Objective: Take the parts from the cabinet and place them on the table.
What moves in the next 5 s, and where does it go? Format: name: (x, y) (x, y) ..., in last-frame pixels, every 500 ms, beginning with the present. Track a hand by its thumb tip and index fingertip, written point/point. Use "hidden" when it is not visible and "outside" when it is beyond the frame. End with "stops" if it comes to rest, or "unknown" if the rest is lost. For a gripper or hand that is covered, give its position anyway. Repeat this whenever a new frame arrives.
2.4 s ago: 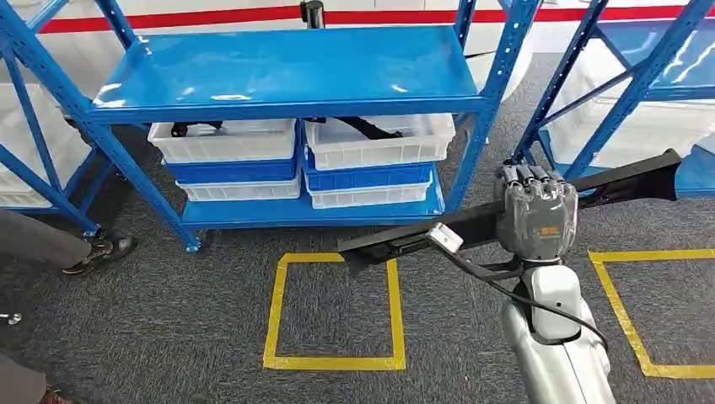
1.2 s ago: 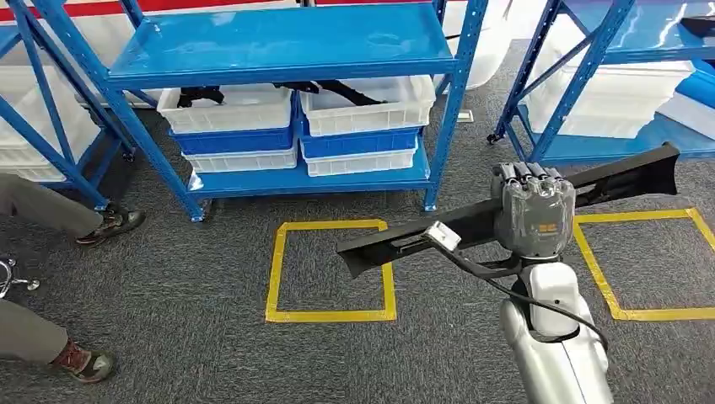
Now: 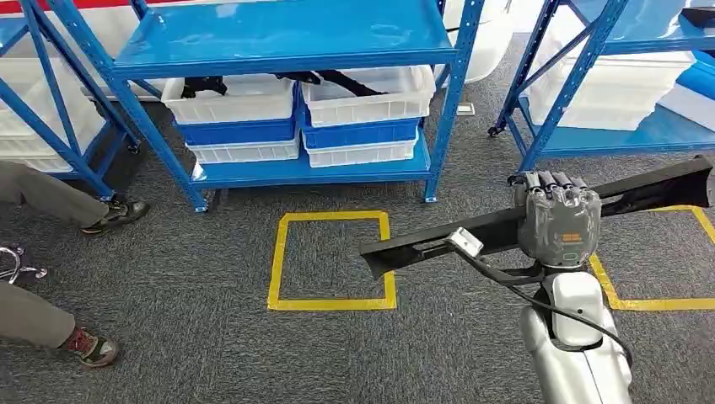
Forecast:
long black plastic panel: (538, 220) (538, 222) (538, 224) (533, 226) (528, 231) (535, 242) (546, 243) (556, 242) (561, 240) (562, 248) (562, 251)
right robot hand: (525, 190)/(532, 187) (520, 192)/(527, 191) (514, 195)/(521, 194) (512, 197)/(520, 197) (515, 202)/(522, 202) (523, 213)/(531, 213) (535, 213)/(544, 213) (547, 210)/(557, 211) (552, 207)/(562, 209) (553, 214)/(563, 217) (554, 218)/(565, 220)

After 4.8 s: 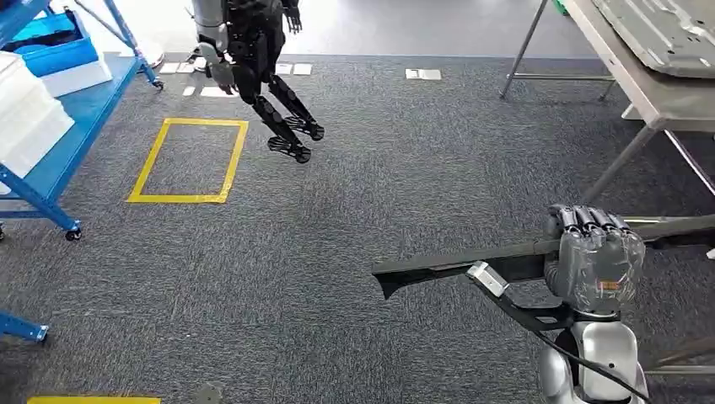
long black plastic panel: (564, 253) (560, 247) (553, 271) (549, 272) (560, 285) (557, 280) (561, 273) (552, 269) (553, 262) (547, 251) (544, 246)
right robot hand: (555, 220)/(565, 222) (553, 214)/(564, 217) (549, 239)/(559, 241) (542, 242)/(552, 243) (550, 252)/(561, 254) (547, 250)/(557, 252) (549, 242)/(559, 244) (543, 237)/(553, 239) (543, 233)/(553, 235) (535, 222)/(544, 224) (532, 217)/(541, 218)

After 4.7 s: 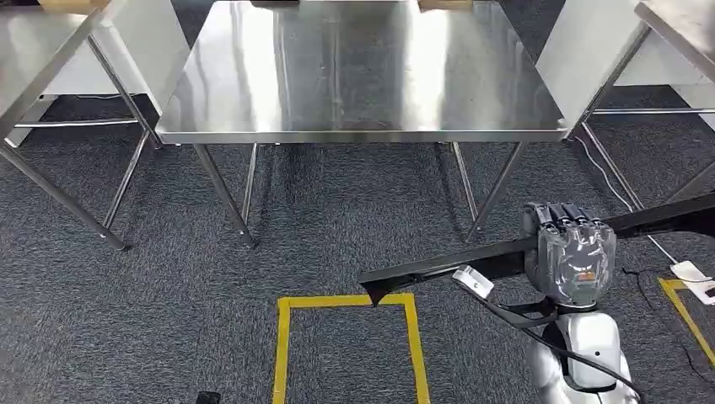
long black plastic panel: (545, 248) (544, 245) (540, 239) (540, 237) (537, 234) (537, 235) (532, 238) (528, 236) (525, 234) stops
right robot hand: (532, 219)/(541, 220) (533, 216)/(542, 217) (525, 209)/(533, 210) (525, 207)/(533, 208) (523, 205)/(531, 206) (522, 205)/(530, 206) (520, 207)/(527, 207) (516, 205)/(524, 205) (513, 203)/(521, 203) stops

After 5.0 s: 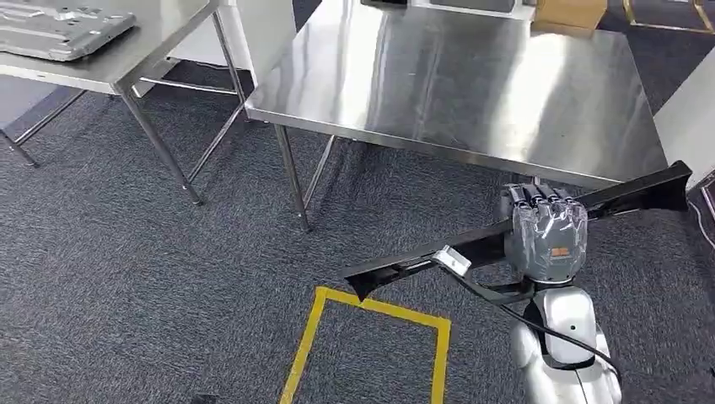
long black plastic panel: (520, 233) (516, 231) (519, 238) (522, 232) (518, 231) (514, 230) (514, 229) (512, 229) (505, 228) stops
right robot hand: (509, 201)/(517, 201) (506, 200)/(514, 200) (509, 207)/(517, 207) (508, 201)/(515, 201) (507, 200)/(514, 200) (504, 199)/(511, 199) (503, 198)/(510, 198) (501, 198)/(507, 197) (494, 197)/(500, 196) stops

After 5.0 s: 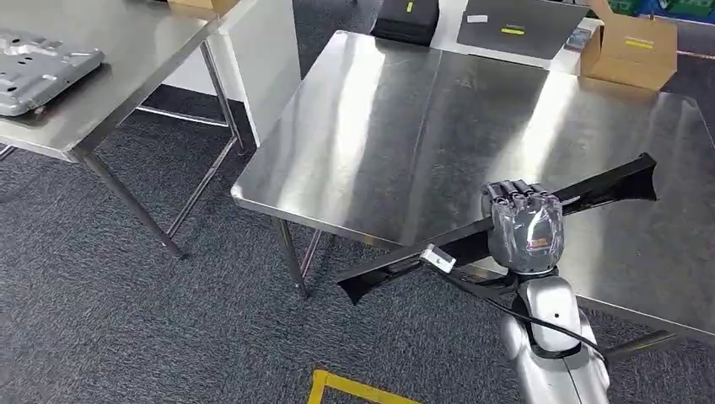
long black plastic panel: (500, 230) (501, 229) (502, 230) (501, 229) (497, 231) (493, 234) (492, 233) (479, 213) (469, 157) (476, 153) (460, 174)
right robot hand: (490, 200)/(496, 199) (492, 199)/(498, 198) (492, 200)/(497, 199) (491, 199)/(496, 198) (489, 200)/(495, 199) (488, 202)/(494, 200) (488, 201)/(494, 199) (476, 179)/(482, 175) (469, 126)/(475, 118) (470, 121)/(473, 107) (458, 120)/(463, 97)

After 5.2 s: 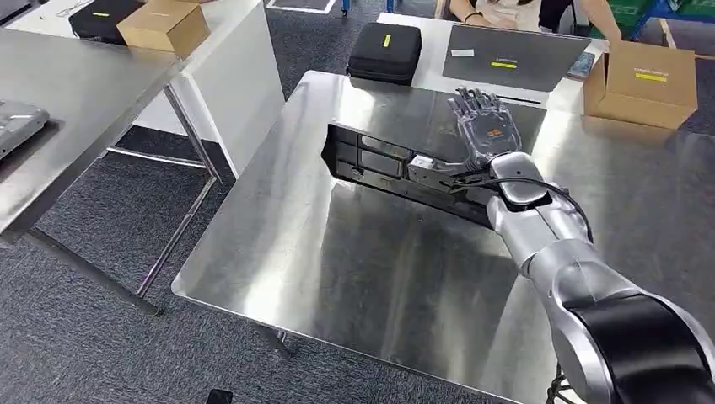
long black plastic panel: (452, 182) (421, 185) (418, 187) (423, 182) (439, 171) (441, 169) (432, 172) (431, 173) (434, 175) (440, 178) (441, 179)
right robot hand: (454, 117)/(460, 90) (444, 123)/(449, 100) (439, 122)/(444, 102) (446, 118)/(452, 100) (464, 115)/(473, 98) (484, 112)/(490, 92) (500, 114)/(503, 98) (507, 85)/(517, 65) (536, 33)/(551, 11) outside outside

